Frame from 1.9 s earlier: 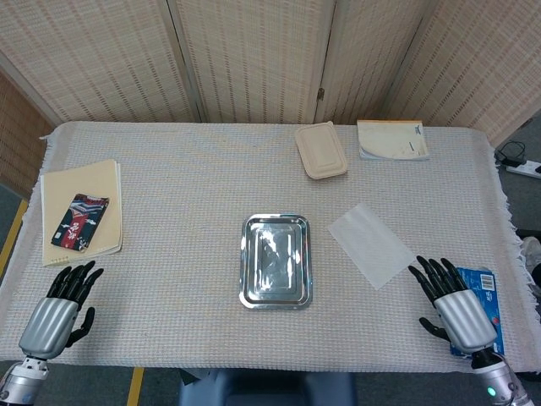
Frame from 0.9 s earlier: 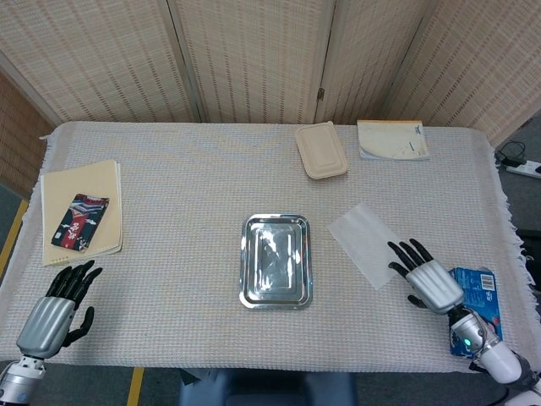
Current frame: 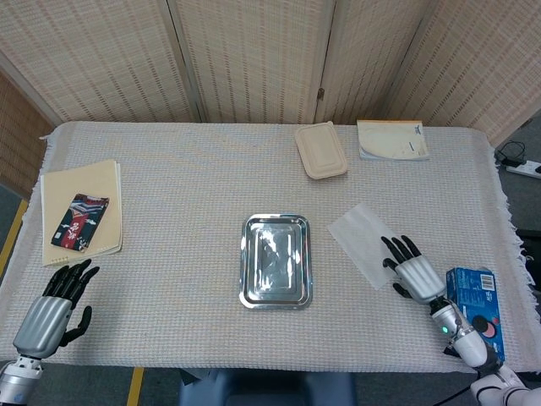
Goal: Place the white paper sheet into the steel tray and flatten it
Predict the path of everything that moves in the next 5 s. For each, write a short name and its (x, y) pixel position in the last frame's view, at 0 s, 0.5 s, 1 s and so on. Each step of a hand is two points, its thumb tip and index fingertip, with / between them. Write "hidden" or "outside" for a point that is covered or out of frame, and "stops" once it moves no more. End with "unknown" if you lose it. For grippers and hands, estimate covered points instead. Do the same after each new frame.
white paper sheet: (371, 244) (368, 241) (364, 237) (358, 231) (338, 222) (293, 222) (276, 245) (273, 250) stops
right robot hand: (394, 285)/(384, 265) (385, 277)/(377, 261) (382, 270)/(378, 263) (375, 255)/(374, 250) (353, 227)/(352, 223) (309, 213)/(308, 209) (289, 250)/(287, 245) (287, 275)/(284, 271) (282, 284)/(272, 266) (281, 295)/(262, 263) (284, 297)/(263, 263)

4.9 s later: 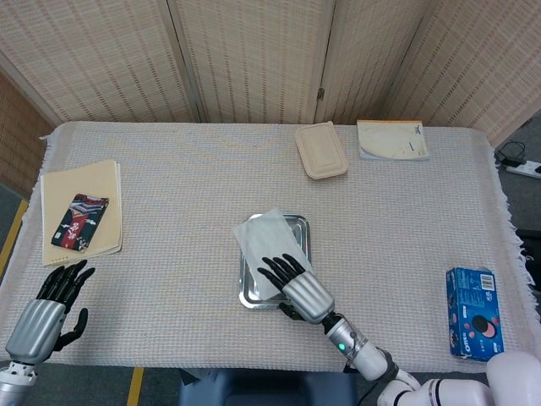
white paper sheet: (273, 253) (273, 253) (273, 253) (276, 257) (274, 268) (274, 270) (269, 267) (274, 264) (282, 262) stops
right robot hand: (280, 305)/(259, 270) (302, 265)/(280, 235) (308, 271)/(289, 245) (311, 283)/(294, 260) (306, 295)/(288, 273) (292, 286)/(273, 263) (282, 287)/(262, 264) (295, 283)/(278, 259) (305, 284)/(288, 259) (314, 288)/(294, 265) (338, 310)/(317, 288)

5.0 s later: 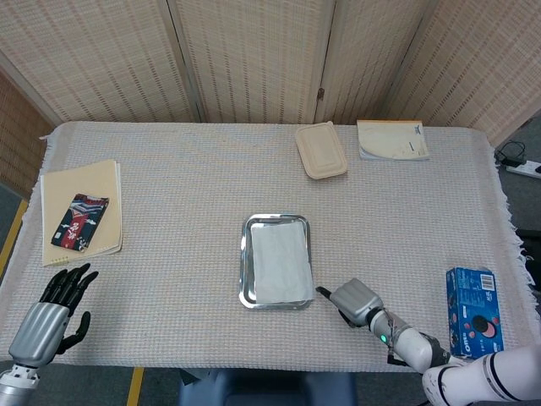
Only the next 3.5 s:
right robot hand: (338, 310)/(317, 288) (332, 317)/(310, 296) (318, 320)/(295, 301) (309, 317)/(286, 298) (311, 309)/(289, 290) (320, 299)/(298, 279) (313, 306)/(292, 287) (316, 291)/(295, 268)

